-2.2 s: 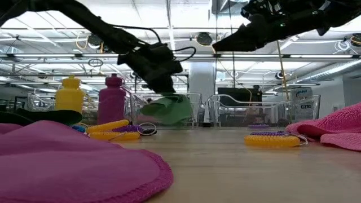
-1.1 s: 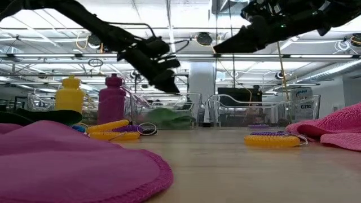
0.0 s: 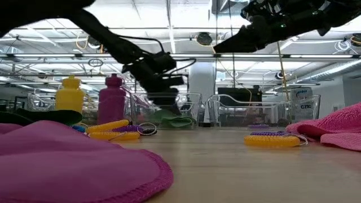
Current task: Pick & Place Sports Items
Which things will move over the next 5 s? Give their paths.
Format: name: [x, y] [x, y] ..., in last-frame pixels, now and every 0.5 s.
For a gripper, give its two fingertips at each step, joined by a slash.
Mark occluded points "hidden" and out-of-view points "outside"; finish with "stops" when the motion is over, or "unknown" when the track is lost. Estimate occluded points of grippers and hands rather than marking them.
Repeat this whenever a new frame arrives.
left gripper: [181, 115]/[177, 115] [176, 118]/[172, 118] [191, 95]/[188, 95] [181, 51]/[177, 49] [147, 34]/[140, 24] [117, 33]/[104, 21] [134, 39]/[122, 30] [135, 38]/[124, 28] [135, 42]/[123, 32] [130, 42]/[119, 32] [114, 43]/[103, 35]

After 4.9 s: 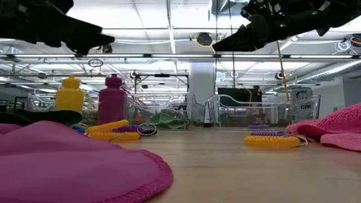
dark green cloth: [38, 118] [38, 118] [38, 118] [38, 118] [38, 118] [37, 118] [58, 111] [94, 99] [130, 87] [151, 79] [150, 73]
left gripper: [115, 39]/[103, 29] [109, 59]/[102, 58] [89, 80]/[82, 61] [86, 101]/[87, 78] [80, 115]/[84, 93] [70, 116]/[73, 106] [84, 103]/[86, 97] [113, 79]/[113, 75] [142, 56]/[141, 52] [155, 42]/[154, 39] [153, 35]/[152, 32]
right gripper: [212, 46]/[215, 50] [209, 38]/[211, 42] [207, 30]/[210, 37] [207, 33]/[211, 39] [208, 35]/[211, 41] [208, 35]/[211, 41] [201, 35]/[204, 40] [188, 36]/[191, 40] [176, 37]/[179, 39] [162, 47]/[166, 49] [159, 66]/[163, 65]

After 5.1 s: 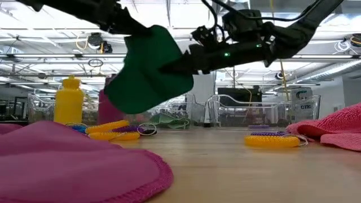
dark green cloth: [149, 72] [148, 74] [127, 77] [113, 64] [123, 60] [128, 55] [125, 47] [128, 45] [134, 47] [135, 51] [141, 50]
left gripper: [152, 34]/[151, 31] [151, 36]/[150, 33] [140, 37]/[140, 34] [134, 14]/[134, 10] [137, 4]/[137, 1] [140, 0]/[140, 0] [138, 0]/[138, 0] [141, 0]/[141, 0] [158, 0]/[157, 0] [159, 3]/[158, 3] [155, 16]/[153, 15]
right gripper: [159, 70]/[162, 69] [162, 69]/[165, 68] [177, 42]/[183, 37] [175, 33]/[185, 22] [156, 38]/[167, 30] [142, 40]/[149, 54] [135, 44]/[145, 54] [134, 49]/[138, 52] [140, 54]/[143, 55] [135, 58]/[138, 60] [144, 46]/[147, 48]

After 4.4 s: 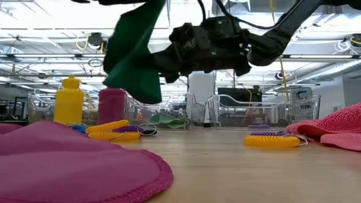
dark green cloth: [134, 51] [140, 51] [145, 50] [144, 50] [142, 48] [143, 49] [146, 53] [158, 59] [168, 80] [168, 106] [165, 110]
left gripper: [160, 0]/[159, 0] [155, 13]/[154, 13] [151, 26]/[149, 25] [144, 31]/[140, 36] [142, 35]/[136, 44] [147, 44]/[143, 48] [150, 50]/[148, 52] [163, 57]/[160, 58] [171, 78]/[168, 79] [167, 108]/[163, 108] [165, 110]/[158, 109]
right gripper: [133, 61]/[136, 63] [142, 49]/[145, 51] [151, 36]/[154, 39] [153, 31]/[156, 33] [151, 29]/[153, 31] [150, 27]/[153, 33] [165, 24]/[168, 28] [183, 26]/[187, 30] [195, 34]/[198, 38] [199, 36]/[201, 39] [200, 37]/[202, 40]

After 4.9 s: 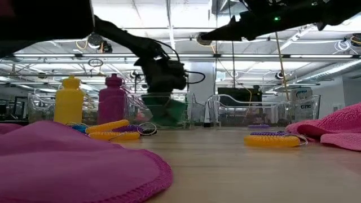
dark green cloth: [165, 109] [166, 113] [168, 117] stops
left gripper: [164, 113]/[156, 112] [171, 101]/[165, 100] [177, 89]/[174, 89] [173, 109]/[170, 109] [175, 115]/[172, 114] [172, 72]/[169, 71] [161, 32]/[157, 32] [151, 21]/[147, 19] [145, 14]/[140, 12] [138, 8]/[132, 4] [137, 7]/[131, 3]

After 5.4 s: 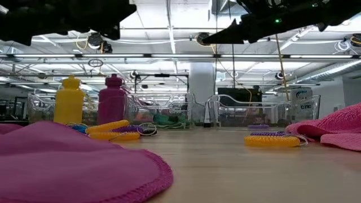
purple coil wristband: [271, 135] [271, 135] [271, 135] [271, 135] [271, 135] [271, 135] [271, 135] [271, 135] [271, 135] [266, 135] [225, 78]
left gripper: [137, 7]/[131, 3] [137, 7]/[131, 3] [135, 6]/[129, 2] [109, 11]/[103, 22] [91, 17]/[84, 39] [104, 23]/[91, 41] [108, 22]/[94, 40] stops
right gripper: [201, 40]/[204, 43] [201, 40]/[204, 43] [201, 40]/[204, 43] [199, 32]/[204, 38] [202, 33]/[208, 37] [226, 73]/[228, 67] [259, 118]/[246, 115] [262, 127]/[250, 125] [265, 137]/[253, 135] [259, 136]/[254, 135] [221, 76]/[218, 74]

